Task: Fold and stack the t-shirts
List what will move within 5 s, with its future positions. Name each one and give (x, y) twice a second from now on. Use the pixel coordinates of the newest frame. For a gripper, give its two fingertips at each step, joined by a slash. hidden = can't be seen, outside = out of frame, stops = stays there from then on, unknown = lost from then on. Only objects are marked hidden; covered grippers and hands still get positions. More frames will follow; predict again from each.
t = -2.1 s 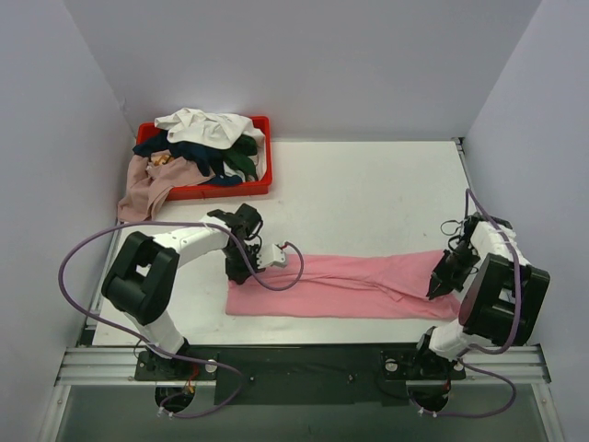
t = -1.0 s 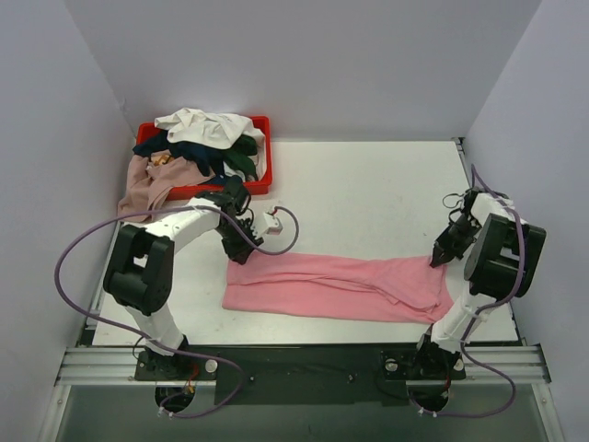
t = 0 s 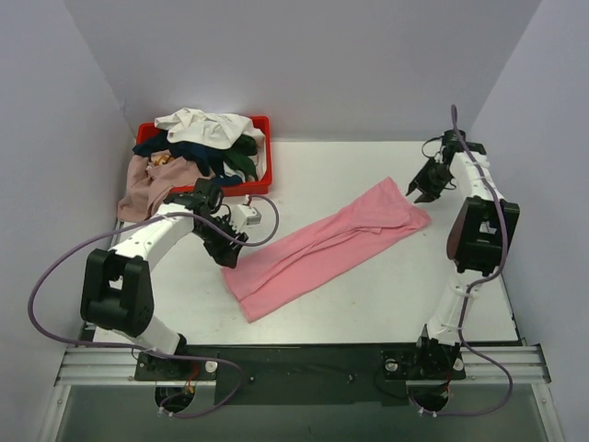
pink t-shirt: (325, 249) (330, 244) (345, 228) (350, 224) (350, 224) (359, 241) (360, 241) (361, 235) (364, 225) (367, 214) (368, 211)
robot's left gripper: (229, 257)/(236, 267) (227, 257)/(234, 266) (234, 266)/(240, 279) (260, 271)/(261, 289) (275, 287)/(274, 307) (303, 301)/(290, 327) (316, 310)/(304, 325) (318, 315)/(318, 315) (347, 231)/(347, 231) (347, 220)/(347, 220) (351, 209)/(351, 209)
robot's right gripper: (407, 195)/(414, 201) (408, 202)/(410, 204) (389, 133)/(397, 155) (366, 239)/(385, 252) (334, 297)/(340, 303) (363, 323)/(369, 329) (369, 331)/(374, 336) (375, 323)/(378, 325) (394, 255)/(397, 257) (392, 235)/(394, 237) (393, 232)/(396, 234)

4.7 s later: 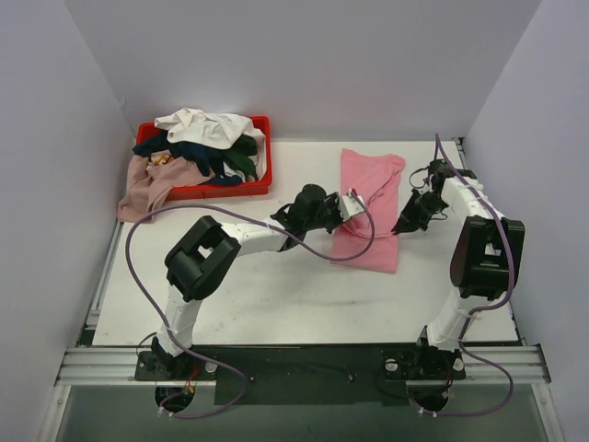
pink t-shirt: (368, 211) (368, 211) (368, 211) (368, 211) (368, 211) (368, 211) (368, 211) (361, 222) (351, 244) (341, 271) (342, 268)
robot's left gripper: (351, 213)/(351, 213) (348, 210)/(349, 210) (338, 179)/(350, 199) (322, 179)/(336, 201) (334, 201)/(339, 213) (343, 241)/(340, 262) (341, 252)/(338, 270) (334, 264)/(334, 264) (313, 282)/(313, 282) (305, 257)/(305, 257) (317, 229)/(317, 229)
robot's right gripper: (393, 231)/(395, 232) (391, 231)/(396, 235) (390, 230)/(393, 231) (364, 235)/(366, 236) (372, 201)/(375, 202) (389, 256)/(406, 267) (383, 263)/(397, 274) (389, 270)/(391, 272) (383, 293)/(386, 295) (380, 278)/(383, 280) (383, 249)/(385, 251)

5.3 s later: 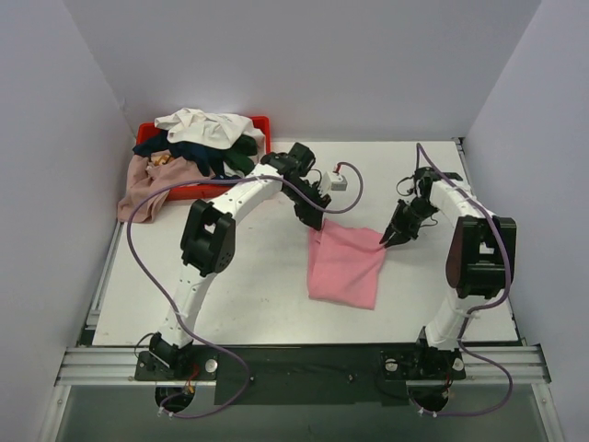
pink t-shirt: (344, 263) (344, 263) (344, 263) (338, 260) (333, 258) (323, 253) (316, 249) (310, 246) (307, 244) stops
robot's left gripper: (319, 225)/(320, 229) (314, 195)/(321, 205) (322, 216)/(330, 225) (330, 229)/(330, 229) (313, 217)/(313, 217) (294, 217)/(294, 217) (283, 220)/(283, 220) (276, 223)/(276, 223) (273, 195)/(281, 198) (282, 227)/(286, 229) (277, 246)/(282, 248)
robot's right gripper: (381, 243)/(386, 246) (389, 216)/(404, 225) (382, 237)/(387, 241) (380, 236)/(383, 238) (365, 229)/(367, 230) (349, 216)/(352, 217) (340, 208)/(352, 216) (332, 246)/(334, 246) (331, 261)/(333, 262) (318, 209)/(320, 210) (334, 195)/(336, 196)

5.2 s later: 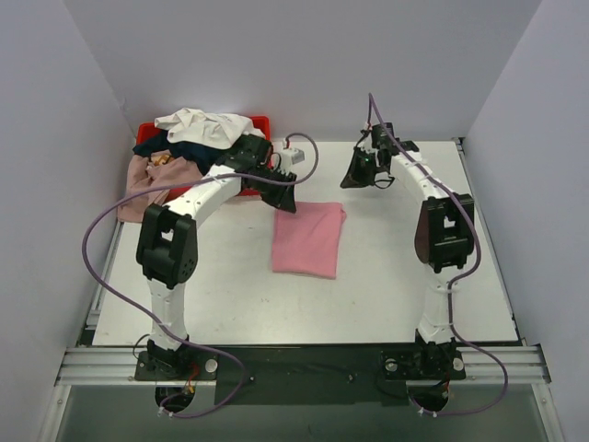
pink t-shirt: (307, 239) (306, 237) (303, 231) (300, 228) (311, 228) (354, 239) (408, 268) (453, 301) (467, 310) stops
robot's left gripper: (291, 209)/(295, 212) (291, 211)/(294, 212) (285, 202)/(289, 203) (270, 195)/(280, 197) (263, 216)/(273, 218) (259, 214)/(269, 216) (252, 193)/(262, 195) (251, 181)/(261, 183) stops
robot's right gripper: (340, 186)/(342, 187) (332, 220)/(334, 221) (339, 214)/(341, 214) (323, 228)/(338, 233) (327, 228)/(329, 229) (380, 238)/(383, 239) (441, 281)/(444, 280) (486, 298)/(489, 298) (499, 307)/(517, 309) (469, 260)/(473, 262) (426, 270)/(428, 272)

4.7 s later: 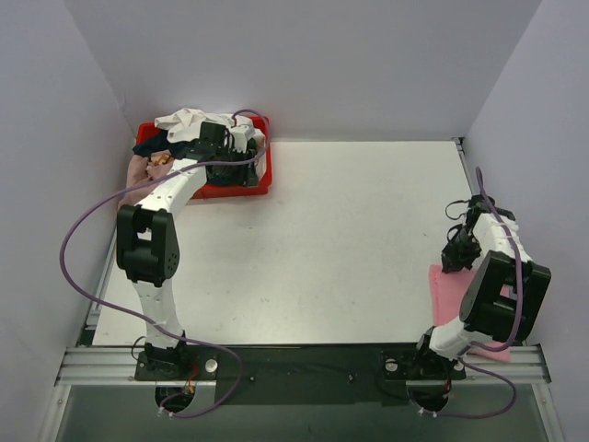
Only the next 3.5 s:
robot's left gripper: (247, 181)/(258, 184) (246, 182)/(256, 185) (245, 182)/(255, 185) (244, 183)/(254, 186) (245, 183)/(255, 187) (216, 203)/(235, 215) (188, 246)/(214, 251) (181, 244)/(209, 246)
robot's right gripper: (444, 270)/(447, 272) (422, 268)/(425, 270) (433, 248)/(461, 265) (441, 270)/(444, 271) (415, 250)/(450, 260) (372, 219)/(405, 218) (370, 227)/(402, 225) (376, 233)/(409, 231)

